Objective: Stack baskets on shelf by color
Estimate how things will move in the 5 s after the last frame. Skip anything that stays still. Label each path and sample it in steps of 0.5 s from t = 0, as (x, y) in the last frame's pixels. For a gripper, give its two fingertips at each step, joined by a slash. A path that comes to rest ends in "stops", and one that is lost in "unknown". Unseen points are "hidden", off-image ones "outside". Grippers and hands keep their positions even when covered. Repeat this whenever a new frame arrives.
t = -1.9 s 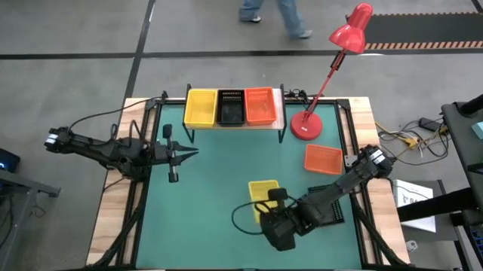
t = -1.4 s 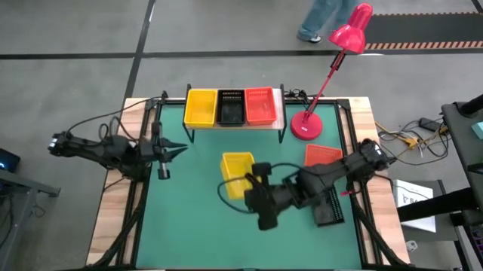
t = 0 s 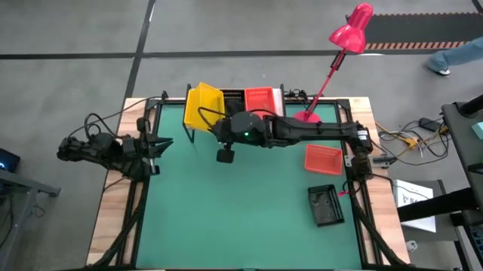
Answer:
robot's right gripper: (210, 127)/(210, 127) (207, 124)/(207, 124) (204, 116)/(204, 116) (204, 114)/(205, 114) (205, 114)/(205, 111) (204, 116)/(207, 109) (235, 141)/(235, 139) (260, 165)/(260, 165) (275, 162)/(275, 162) (286, 165)/(289, 163) (301, 168)/(309, 165)

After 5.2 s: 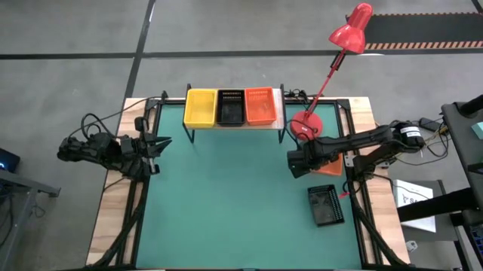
orange plastic basket: (323, 160) (323, 160) (323, 160) (323, 160) (318, 154) (292, 147) (266, 140) (247, 131) (253, 114) (258, 100) (256, 101)
robot's right gripper: (304, 167)/(311, 164) (304, 166)/(310, 163) (299, 160)/(306, 157) (300, 162)/(305, 160) (297, 164)/(297, 163) (283, 179)/(283, 179) (262, 199)/(262, 199) (253, 143)/(253, 143) (260, 116)/(260, 116) stops

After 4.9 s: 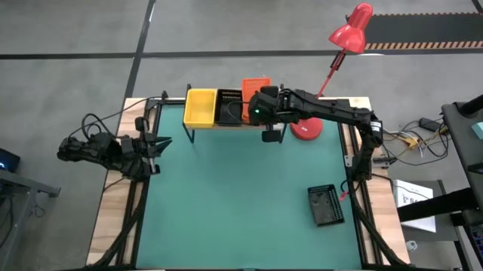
robot's right gripper: (260, 114)/(260, 114) (259, 119)/(259, 119) (262, 120)/(263, 116) (261, 119)/(261, 116) (264, 118)/(265, 115) (266, 116)/(267, 113) (268, 117)/(269, 114) (267, 125)/(267, 123) (278, 188)/(278, 188) (314, 224)/(314, 224) (332, 238)/(331, 231)

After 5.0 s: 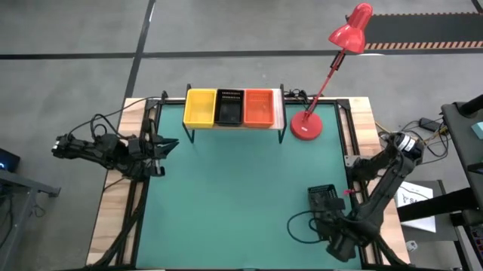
black plastic basket: (325, 205) (325, 205) (315, 207) (285, 192) (261, 170) (247, 140) (239, 118) (231, 96) (230, 99) (229, 106) (229, 107)
robot's right gripper: (332, 238)/(331, 231) (329, 234)/(327, 227) (314, 229)/(314, 229) (278, 217)/(278, 217) (257, 197)/(257, 197) (240, 158)/(240, 158) (227, 119)/(227, 119) (225, 113)/(225, 112) (224, 116)/(224, 116) (224, 117)/(225, 112) (231, 125)/(231, 125)

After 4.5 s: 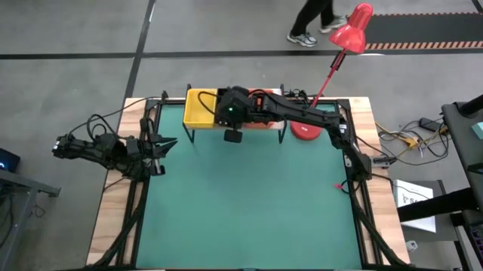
robot's left gripper: (180, 141)/(180, 142) (180, 141)/(180, 142) (183, 144)/(183, 145) (185, 176)/(185, 177) (180, 173)/(179, 174) (182, 174)/(181, 175) (185, 173)/(185, 174) (188, 175)/(188, 176) stops
robot's right gripper: (224, 117)/(225, 112) (231, 125)/(231, 125) (241, 155)/(241, 155) (272, 144)/(272, 144) (301, 143)/(301, 143) (308, 146)/(308, 146) stops

